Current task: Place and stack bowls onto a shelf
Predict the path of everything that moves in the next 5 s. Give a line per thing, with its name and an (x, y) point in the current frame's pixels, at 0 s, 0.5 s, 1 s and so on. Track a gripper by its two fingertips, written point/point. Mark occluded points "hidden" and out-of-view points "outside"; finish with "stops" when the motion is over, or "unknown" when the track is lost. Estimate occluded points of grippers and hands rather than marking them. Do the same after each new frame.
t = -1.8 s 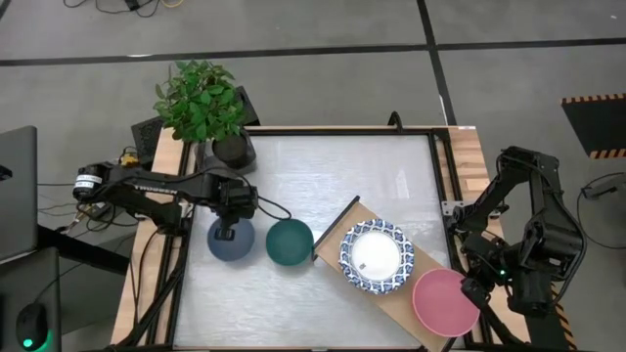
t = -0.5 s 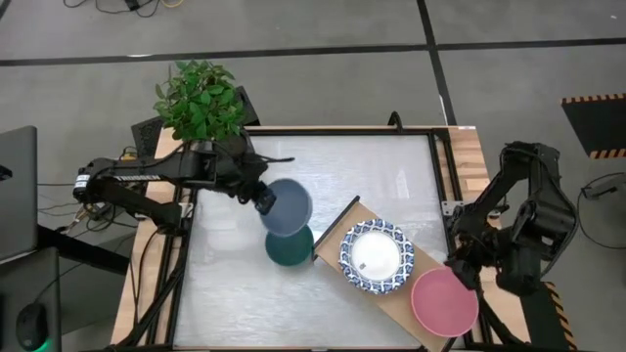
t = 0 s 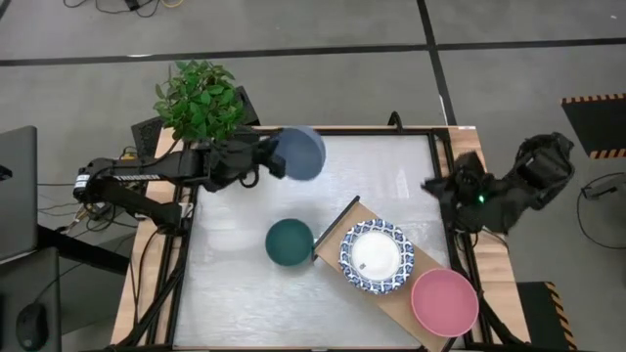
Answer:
blue bowl: (298, 154) (314, 129) (324, 114) (326, 116) (330, 116) (350, 124) (388, 142) (423, 199) (440, 271) (452, 298) (450, 298)
robot's left gripper: (279, 141)/(279, 141) (290, 117)/(290, 117) (298, 105)/(298, 105) (301, 105)/(301, 105) (308, 109)/(309, 109) (312, 112)/(324, 124) (315, 118)/(326, 134) (299, 114)/(312, 129) stops
robot's right gripper: (420, 186)/(424, 181) (382, 133)/(389, 127) (359, 133)/(369, 123) (342, 124)/(356, 113) (357, 111)/(358, 110) (362, 109)/(362, 108) (409, 99)/(410, 99) (433, 192)/(434, 192) (453, 257)/(454, 256) (465, 278)/(466, 277) (467, 278)/(469, 277)

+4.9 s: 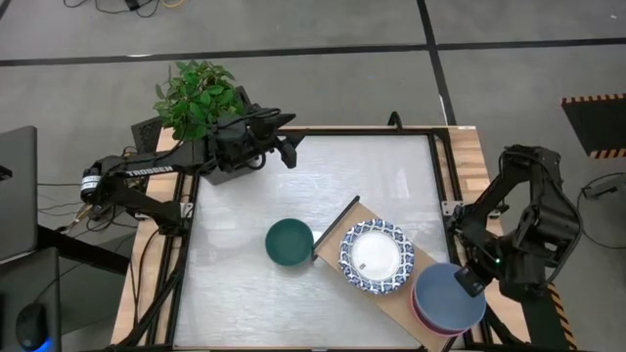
robot's left gripper: (296, 116)/(308, 129) (299, 129)/(309, 144) (298, 141)/(307, 156) (298, 142)/(306, 157) (297, 142)/(306, 156) (290, 171)/(295, 187) (296, 207)/(297, 221) (292, 212)/(292, 228) (288, 217)/(289, 230) (282, 221)/(282, 222) (283, 215)/(283, 215)
robot's right gripper: (467, 277)/(468, 276) (464, 280)/(471, 275) (480, 283)/(486, 277) (480, 286)/(481, 285) stops

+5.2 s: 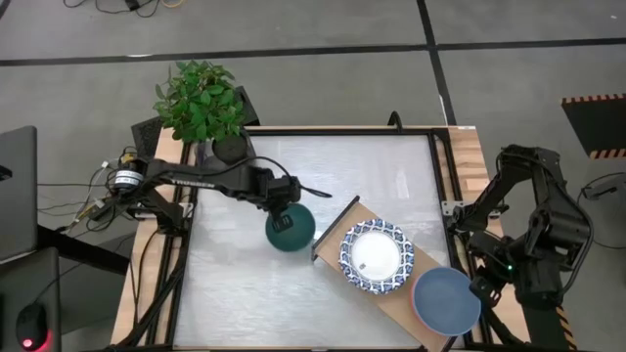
green bowl: (291, 227) (298, 200) (314, 156) (337, 111) (356, 112) (361, 113) (366, 112) (385, 145) (408, 188) (431, 230) (449, 282)
robot's left gripper: (283, 206)/(283, 206) (285, 181)/(285, 181) (295, 133)/(295, 133) (310, 89)/(310, 89) (332, 91)/(332, 91) (338, 93)/(338, 93) (343, 96)/(344, 96) (346, 100)/(355, 115) (320, 91)/(334, 111) (286, 89)/(298, 110) (286, 86)/(298, 106)
robot's right gripper: (476, 283)/(478, 281) (478, 271)/(479, 270) (442, 187)/(442, 185) (437, 125)/(439, 123) (393, 134)/(409, 123) (378, 121)/(394, 110) (389, 104)/(390, 104) (388, 105)/(388, 104) (427, 106)/(428, 105) (432, 206)/(432, 206) (453, 265)/(453, 264)

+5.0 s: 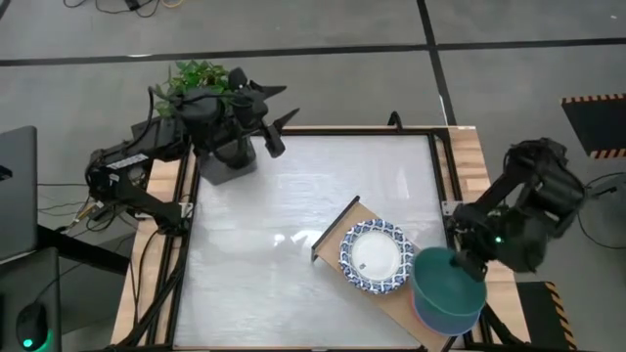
green bowl: (449, 282) (455, 300) stops
robot's right gripper: (453, 265)/(453, 264) (463, 280)/(463, 280) (460, 279)/(461, 278) (461, 279)/(462, 278) (461, 281)/(467, 274) (461, 278)/(469, 268) (465, 276)/(472, 267) (459, 258)/(462, 248) (465, 274)/(466, 264) (469, 276)/(472, 267) (451, 212)/(448, 203)

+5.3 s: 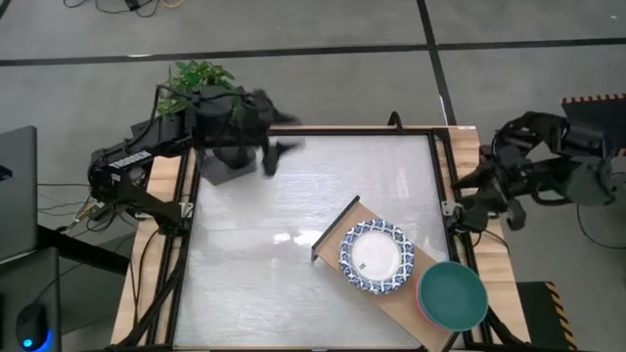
robot's left gripper: (300, 119)/(305, 139) (287, 168)/(266, 185) (291, 200)/(272, 212) (251, 181)/(232, 195) (245, 182)/(231, 196) (267, 190)/(259, 204) (265, 199)/(255, 212) (248, 206)/(236, 219) (248, 205)/(238, 218) (256, 203)/(250, 216) (238, 193)/(229, 208)
robot's right gripper: (457, 203)/(452, 189) (550, 221)/(528, 207) (534, 222)/(513, 210) (539, 237)/(518, 227) (532, 227)/(514, 218) (503, 253)/(486, 245) (462, 247)/(449, 236) (406, 233)/(399, 221) (396, 218)/(392, 205) (395, 212)/(391, 199) (394, 212)/(391, 199)

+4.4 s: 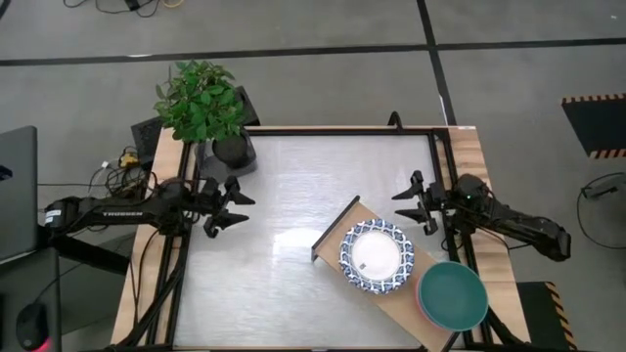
robot's left gripper: (255, 204)/(248, 217) (246, 197)/(237, 211) (242, 187)/(240, 201) (245, 190)/(246, 202) stops

